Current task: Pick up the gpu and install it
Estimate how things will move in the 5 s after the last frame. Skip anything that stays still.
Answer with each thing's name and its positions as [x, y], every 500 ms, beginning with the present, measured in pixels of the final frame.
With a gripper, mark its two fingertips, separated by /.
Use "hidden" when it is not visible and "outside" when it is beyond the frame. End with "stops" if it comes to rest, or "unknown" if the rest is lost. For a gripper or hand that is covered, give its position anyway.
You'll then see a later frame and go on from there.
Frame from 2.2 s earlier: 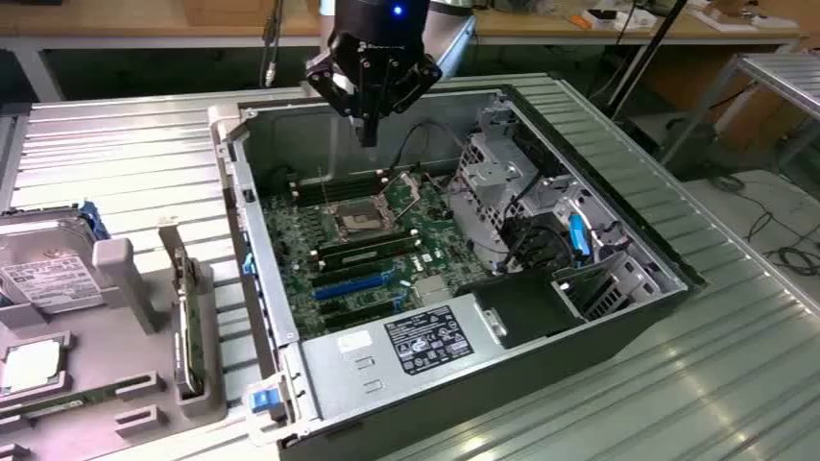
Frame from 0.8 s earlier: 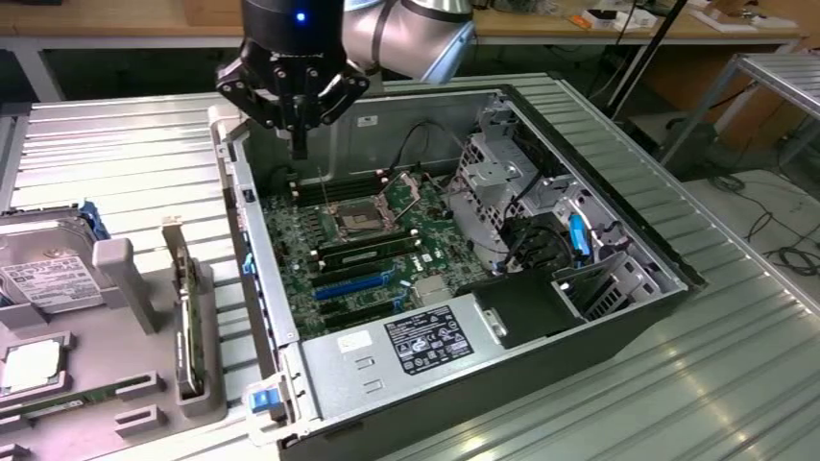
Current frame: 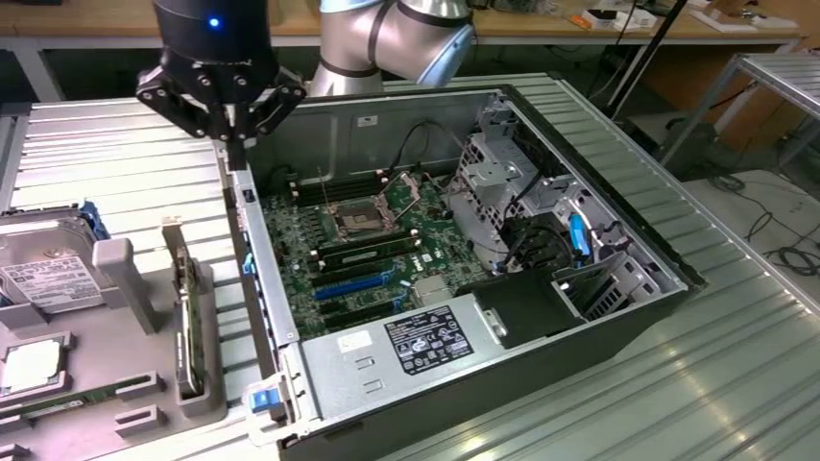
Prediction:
gripper: [241, 163]/[240, 163] [187, 171]/[186, 171] [165, 175]/[164, 175] [165, 175]/[164, 175] [164, 177]/[163, 177] [162, 203]/[160, 204] [180, 251]/[145, 255] [184, 269]/[150, 273] [184, 279]/[150, 284] [185, 295]/[141, 301] [193, 301]/[141, 309]

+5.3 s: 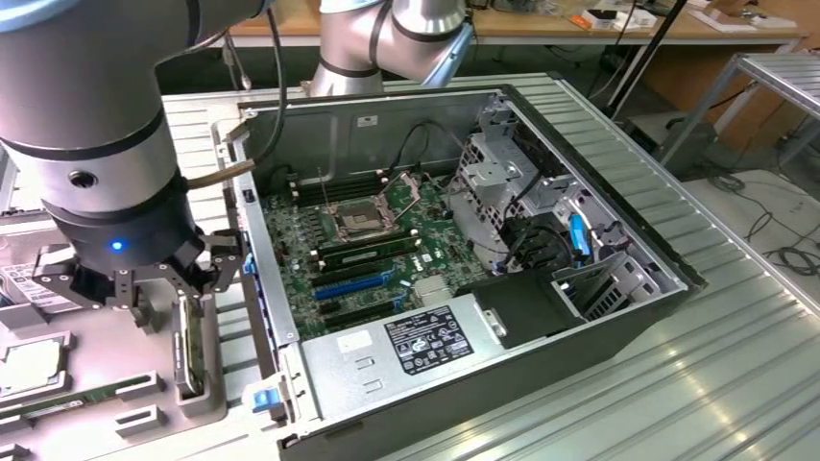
gripper: [198, 307]/[148, 314] [202, 314]/[153, 322] [204, 323]/[156, 331] [207, 333]/[160, 341] [209, 340]/[163, 349] [207, 328]/[163, 336] [206, 327]/[161, 335] [204, 328]/[164, 335] [196, 330]/[173, 334] stops

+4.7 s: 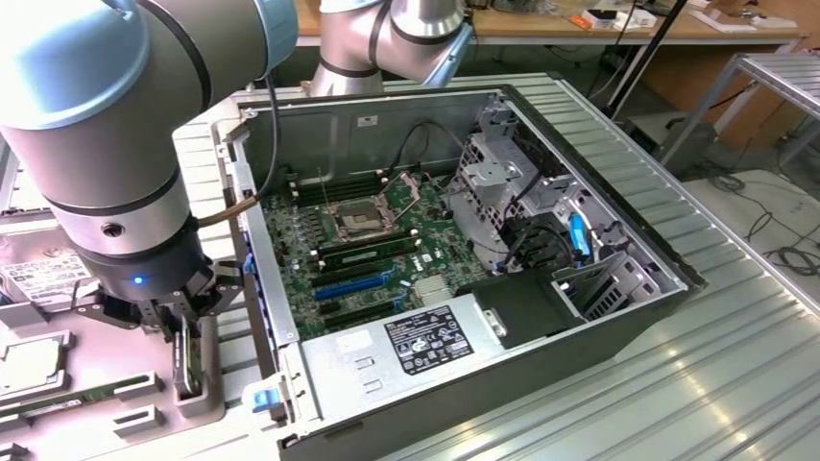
graphics card: [187, 324] [182, 317] [177, 310] [169, 297] [159, 280] [148, 262] [139, 247] [137, 230] [150, 213] [210, 202] [254, 194]
gripper: [194, 330]/[175, 333] [194, 330]/[175, 333] [190, 322]/[170, 325] [181, 303]/[160, 306] [172, 285]/[150, 288] [161, 258]/[136, 261] [151, 238]/[124, 240] [139, 215]/[110, 217] [153, 203]/[124, 205] [211, 196]/[185, 197] [261, 188]/[237, 189]

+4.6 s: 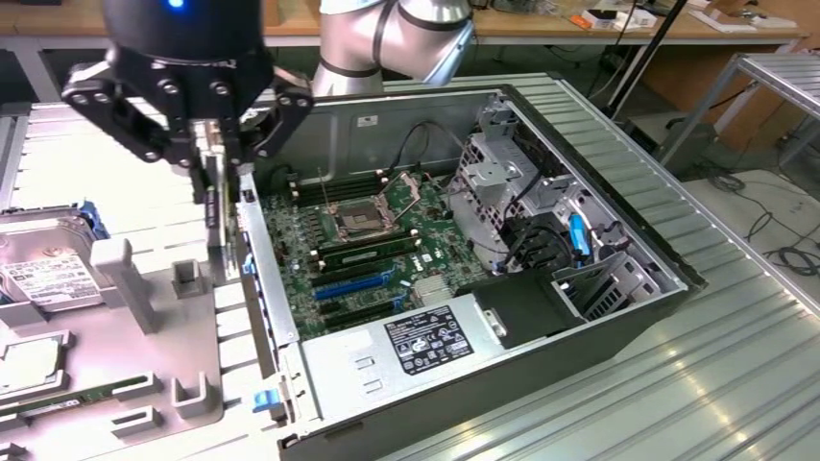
graphics card: [222, 200] [262, 193] [323, 182] [359, 175] [391, 170] [420, 165] stops
gripper: [223, 194]/[197, 195] [268, 187]/[245, 188] [322, 177]/[301, 178] [358, 172]/[339, 173] [396, 167]/[378, 168] [435, 162]/[418, 163] stops

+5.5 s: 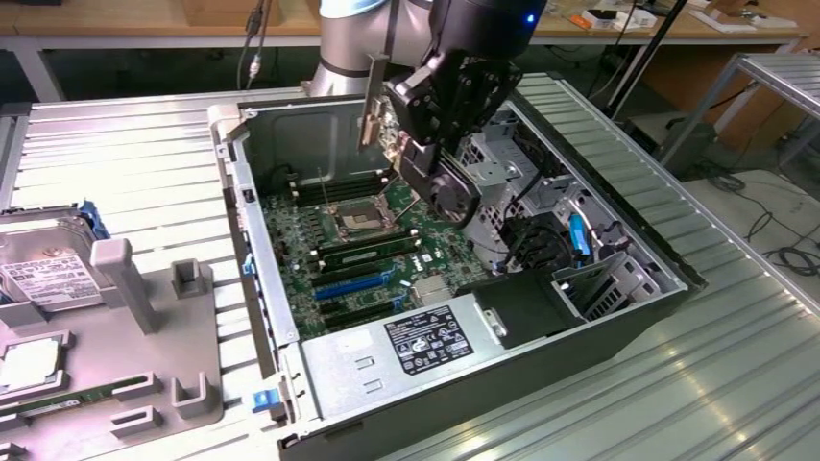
graphics card: [422, 161] [418, 161] [415, 162] [413, 163] [411, 164] [410, 167] [409, 169] [409, 172] [409, 175] [409, 178] [409, 183]
gripper: [438, 161]/[425, 166] [438, 161]/[426, 168] [437, 162]/[427, 169] [436, 162]/[428, 170] [436, 162]/[429, 172] [435, 163]/[430, 173] [435, 163]/[432, 174] [434, 164]/[433, 175] [434, 165]/[436, 176] stops

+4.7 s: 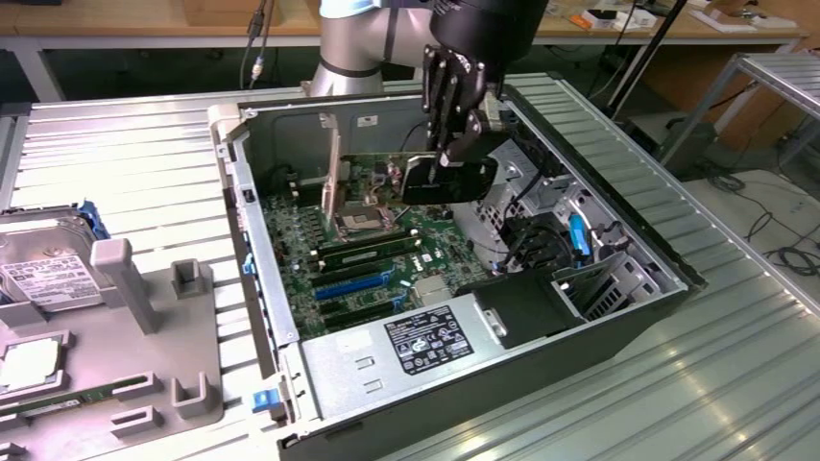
graphics card: [409, 181] [410, 185] [410, 187] [410, 187] [409, 190] [409, 193] [408, 196] [407, 199] stops
gripper: [433, 165]/[438, 177] [433, 166]/[441, 178] [433, 166]/[441, 178] [433, 167]/[440, 179] [432, 168]/[440, 180] [431, 174]/[439, 185] [430, 178]/[437, 190] stops

